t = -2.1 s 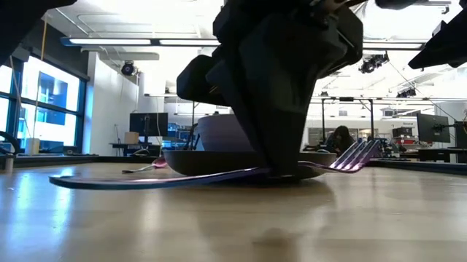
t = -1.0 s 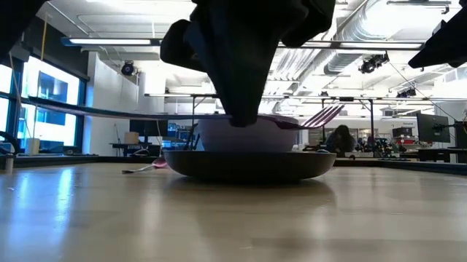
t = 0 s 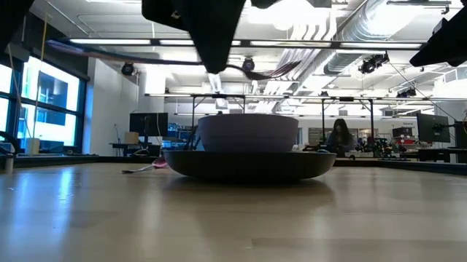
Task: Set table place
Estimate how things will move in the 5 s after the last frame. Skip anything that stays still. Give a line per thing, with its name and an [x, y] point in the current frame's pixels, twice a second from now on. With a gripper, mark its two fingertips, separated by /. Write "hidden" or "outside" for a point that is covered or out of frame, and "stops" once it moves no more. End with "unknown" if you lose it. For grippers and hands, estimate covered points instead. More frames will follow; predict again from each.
robot's left gripper: [221, 60]/[221, 60] [209, 47]/[209, 47] outside outside outside outside outside outside outside outside outside
robot's right gripper: [428, 46]/[412, 63] [428, 47]/[412, 63] [428, 44]/[411, 61] [427, 40]/[411, 58] [426, 38]/[410, 56] [425, 36]/[409, 55] [425, 35]/[409, 54] [426, 35]/[410, 55] [427, 31]/[412, 54] [423, 30]/[410, 53] [402, 19]/[396, 44]

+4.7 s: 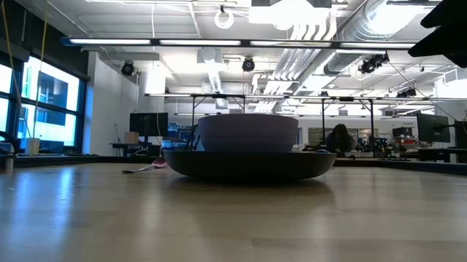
iridescent metal fork: hidden hidden hidden hidden hidden hidden [140, 28] [130, 65] [119, 101] [122, 129] [124, 153]
robot's left gripper: outside outside outside outside outside outside [165, 5]/[165, 5] [148, 69]/[148, 69] [140, 91]/[140, 91] [143, 122]/[143, 122] [143, 143]/[143, 143]
robot's right gripper: [421, 28]/[410, 53] [387, 17]/[385, 42] [367, 15]/[368, 39] [362, 18]/[364, 40] [363, 19]/[364, 41] [365, 19]/[365, 41] [369, 20]/[367, 42] [369, 19]/[367, 42] [370, 20]/[368, 43] [373, 21]/[370, 44] [377, 21]/[373, 45]

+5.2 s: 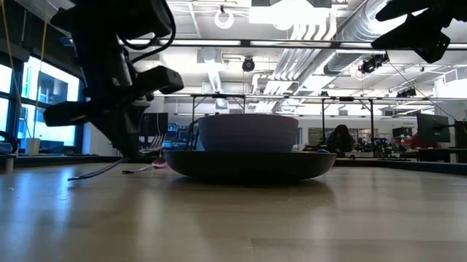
iridescent metal fork: [122, 160] [136, 159] [131, 162] [129, 166] [128, 169] [128, 170] [129, 172] [130, 173] stops
robot's left gripper: [140, 148]/[140, 148] [151, 148]/[151, 148] [147, 151]/[147, 151] [146, 155]/[146, 155] [145, 159]/[145, 159] [143, 160]/[145, 159] [141, 160]/[146, 159] [141, 162]/[147, 161] [142, 168]/[148, 167] stops
robot's right gripper: [377, 21]/[373, 45] [371, 25]/[369, 48] [372, 28]/[370, 51] [374, 33]/[371, 54] [375, 34]/[372, 55] stops

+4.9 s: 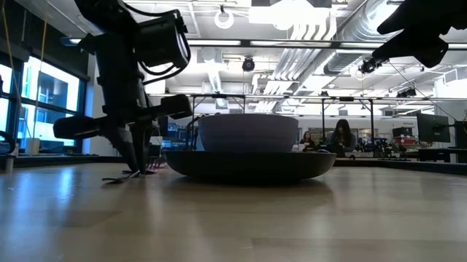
robot's left gripper: [144, 169]/[145, 168] [141, 169]/[146, 168] [141, 169]/[145, 168] [140, 169]/[144, 169] [141, 169]/[145, 168] [140, 169]/[147, 168] [138, 170]/[148, 168] [136, 170]/[146, 168] [136, 163]/[146, 161] [142, 161]/[152, 159] [142, 161]/[152, 158]

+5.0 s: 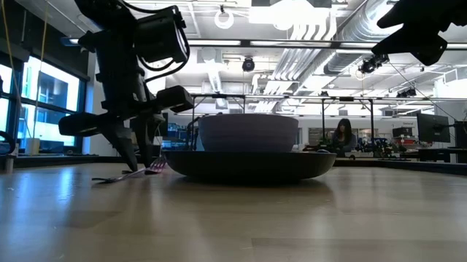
robot's left gripper: [142, 161]/[152, 158] [142, 161]/[152, 158] [143, 143]/[152, 140] [152, 84]/[160, 82] [142, 55]/[149, 54] [138, 66]/[144, 65] [145, 107]/[151, 106] [150, 129]/[156, 129] [150, 135]/[163, 134] [151, 149]/[163, 148] [149, 159]/[162, 159]
robot's right gripper: [378, 28]/[373, 51] [378, 28]/[373, 51] [378, 28]/[373, 51] [379, 27]/[373, 50] [376, 22]/[372, 47] [342, 18]/[345, 41] [336, 24]/[340, 45] [336, 25]/[339, 46] stops

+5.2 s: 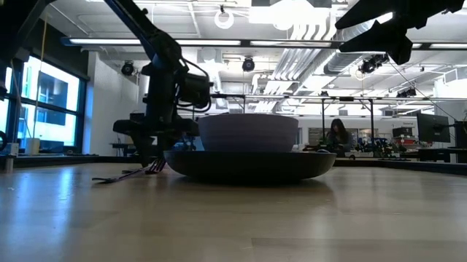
iridescent metal spoon: [148, 167] [150, 167] [151, 167] [150, 167] [154, 162] [166, 148] [187, 114] [197, 86] [200, 69] [201, 63] [199, 69]
robot's left gripper: [149, 161]/[162, 161] [150, 161]/[163, 162] [159, 162]/[160, 162] [159, 162]/[160, 162] [160, 158]/[161, 158] [163, 145]/[164, 145] [189, 108]/[189, 108] [201, 79]/[201, 79] [209, 62]/[209, 62] [211, 52]/[211, 52] [212, 66]/[212, 66]
robot's right gripper: [337, 28]/[340, 48] [338, 28]/[341, 48] [338, 28]/[341, 48] [339, 27]/[341, 48] [340, 26]/[342, 48] [340, 26]/[342, 48] [340, 26]/[342, 48] [340, 27]/[342, 48] [341, 28]/[342, 49] [348, 43]/[349, 61] [353, 49]/[353, 66]

